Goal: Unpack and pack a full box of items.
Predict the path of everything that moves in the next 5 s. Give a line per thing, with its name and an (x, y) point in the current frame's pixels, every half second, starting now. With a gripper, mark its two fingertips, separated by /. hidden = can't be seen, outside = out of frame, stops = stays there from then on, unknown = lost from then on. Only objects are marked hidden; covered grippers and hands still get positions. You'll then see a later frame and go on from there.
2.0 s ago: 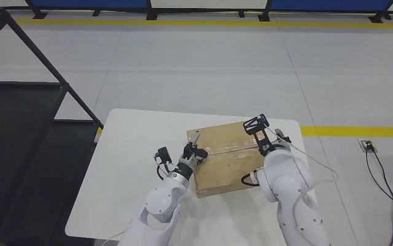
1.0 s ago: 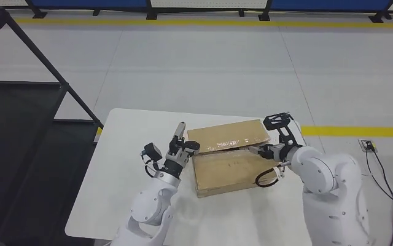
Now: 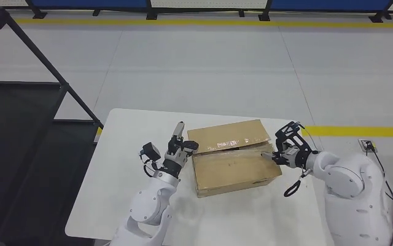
robot's left gripper: (193, 145)/(180, 122) (193, 145)/(181, 123) (195, 146)/(183, 124) (194, 145)/(187, 122) (194, 145)/(187, 121) (195, 146)/(189, 122) (198, 144)/(188, 120) (210, 152)/(206, 128) (211, 154)/(208, 131) stops
robot's right gripper: (260, 156)/(278, 143) (267, 146)/(267, 146) (264, 136)/(264, 136) (265, 136)/(265, 136) (264, 141)/(265, 141) (266, 142)/(266, 142) (265, 138)/(265, 137) (267, 137)/(267, 137) (270, 133)/(270, 132) stops

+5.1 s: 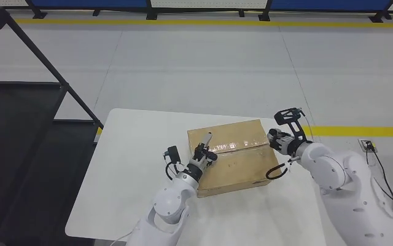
robot's left gripper: (211, 156)/(209, 133) (211, 152)/(205, 130) (200, 147)/(189, 125) (196, 148)/(184, 126) (189, 145)/(174, 124) (185, 145)/(170, 124) (179, 143)/(163, 122) (182, 143)/(165, 121) stops
robot's right gripper: (265, 135)/(267, 134) (253, 148)/(253, 148) (254, 144)/(254, 144) (250, 144)/(250, 144) (234, 147)/(234, 147) (221, 150)/(221, 150) (205, 156)/(206, 156) (210, 160)/(210, 160) (227, 155)/(228, 155) (243, 152)/(243, 152) (257, 146)/(257, 146)

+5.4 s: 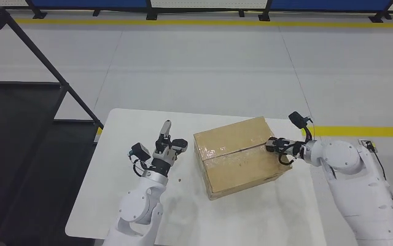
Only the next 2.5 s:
brown cardboard box: (240, 157) (240, 157) (237, 157) (229, 158) (223, 159) (223, 159)
robot's left gripper: (182, 143)/(167, 121) (183, 143)/(167, 121) (183, 143)/(168, 122) (182, 143)/(167, 121) (175, 136)/(156, 113) (149, 128)/(124, 106)
robot's right gripper: (265, 142)/(265, 142) (274, 139)/(274, 139) (285, 143)/(285, 143) (266, 146)/(266, 146) (286, 136)/(293, 144) (291, 133)/(304, 152)

